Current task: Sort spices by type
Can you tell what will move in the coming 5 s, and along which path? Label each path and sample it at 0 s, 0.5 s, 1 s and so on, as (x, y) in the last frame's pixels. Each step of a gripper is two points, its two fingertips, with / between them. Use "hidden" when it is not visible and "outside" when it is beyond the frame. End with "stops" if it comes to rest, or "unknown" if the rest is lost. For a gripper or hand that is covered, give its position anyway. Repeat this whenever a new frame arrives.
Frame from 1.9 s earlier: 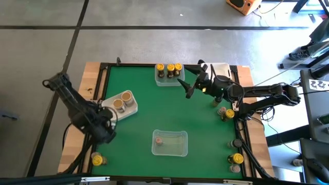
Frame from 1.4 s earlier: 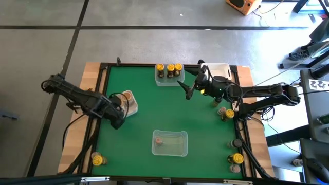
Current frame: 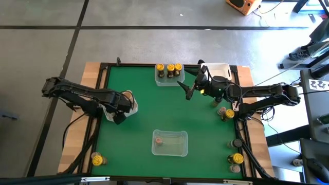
robot's left gripper: (111, 107)/(117, 116) (122, 110)/(125, 121) (141, 118)/(142, 130) (137, 141)/(136, 154) (113, 155)/(113, 169) (99, 155)/(100, 169) (98, 153)/(99, 167) (100, 155)/(101, 163) (119, 140)/(120, 148) (145, 100)/(146, 109) (155, 73)/(157, 80)

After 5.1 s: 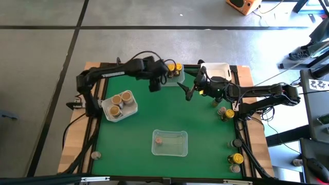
robot's left gripper: (155, 71)/(157, 79) (157, 72)/(158, 79) (157, 75)/(159, 82) (156, 71)/(158, 81) (146, 82)/(147, 94) (132, 113)/(133, 126) (120, 133)/(121, 148) (112, 144)/(112, 158) (104, 148)/(104, 161) (97, 150)/(97, 163) (96, 151)/(96, 161)

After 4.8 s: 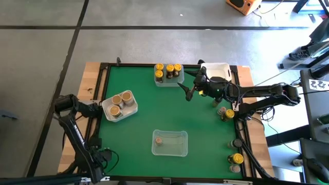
clear plastic bin: (170, 143) (170, 143) (170, 143) (170, 143) (170, 143) (170, 143) (170, 143) (167, 141) (163, 139) stops
small pink spice shaker: (159, 141) (159, 141) (159, 141) (159, 141) (159, 141) hidden hidden hidden hidden hidden (151, 138)
robot's left gripper: (97, 151)/(96, 163) (96, 153)/(95, 159) (104, 148)/(104, 154) (131, 133)/(132, 139) (150, 131)/(151, 138) (159, 137)/(159, 143) (157, 142)/(156, 148) (156, 135)/(155, 142) (152, 134)/(151, 143) (151, 126)/(150, 136) (141, 108)/(142, 119)

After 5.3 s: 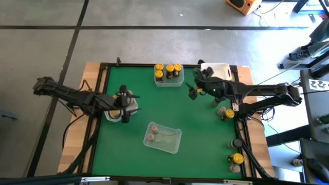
black-capped spice bottle: (217, 101) (217, 101) (217, 101) (217, 101) (217, 101) hidden hidden (208, 68) stops
robot's left gripper: (140, 98)/(141, 109) (142, 90)/(142, 101) (141, 85)/(143, 95) stops
robot's right gripper: (185, 82)/(193, 72) (207, 90)/(218, 85) (213, 99)/(224, 96) (212, 102)/(223, 99) (212, 101)/(219, 99) (208, 78)/(215, 76) (209, 64)/(215, 62) (206, 68)/(212, 67) (205, 70)/(213, 68) (209, 72)/(220, 68) (212, 89)/(223, 83)

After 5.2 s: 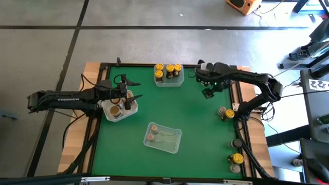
clear plastic bin: (162, 138) (162, 138) (162, 138) (162, 138) (162, 138) (162, 138) (162, 138) (162, 138) (163, 136) (167, 133) (169, 132)
small pink spice shaker: (151, 138) (151, 138) (151, 138) (151, 138) (151, 138) (151, 138) (151, 138) (151, 138) (152, 138) (156, 136) (158, 136)
small pink spice shaker: (222, 111) (221, 111) (221, 111) (218, 111) (207, 107) (186, 107) (167, 120) hidden hidden hidden hidden
robot's right gripper: (213, 95)/(224, 89) (217, 108)/(228, 103) (215, 113)/(225, 109) (213, 112)/(219, 110) (206, 107)/(211, 105) (183, 106)/(187, 103) (166, 123)/(168, 118) (165, 135)/(167, 130) (171, 138)/(174, 133) (175, 132)/(177, 127) (175, 131)/(179, 124)

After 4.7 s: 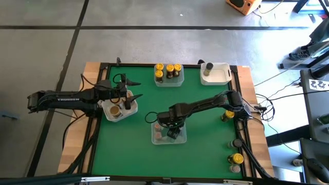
yellow-lidded spice jar: (228, 115) (228, 115) (228, 115) (228, 115) (228, 115) (228, 115) (227, 115) (225, 116) hidden (187, 88) (179, 75)
robot's right gripper: (176, 131)/(179, 125) (175, 132)/(179, 123) (182, 124)/(186, 113) (201, 112)/(208, 102) (217, 107)/(227, 101) (225, 113)/(235, 107) (225, 117)/(235, 111) (221, 119)/(228, 115) (208, 109)/(214, 105) (189, 91)/(195, 86) (180, 77)/(185, 71)

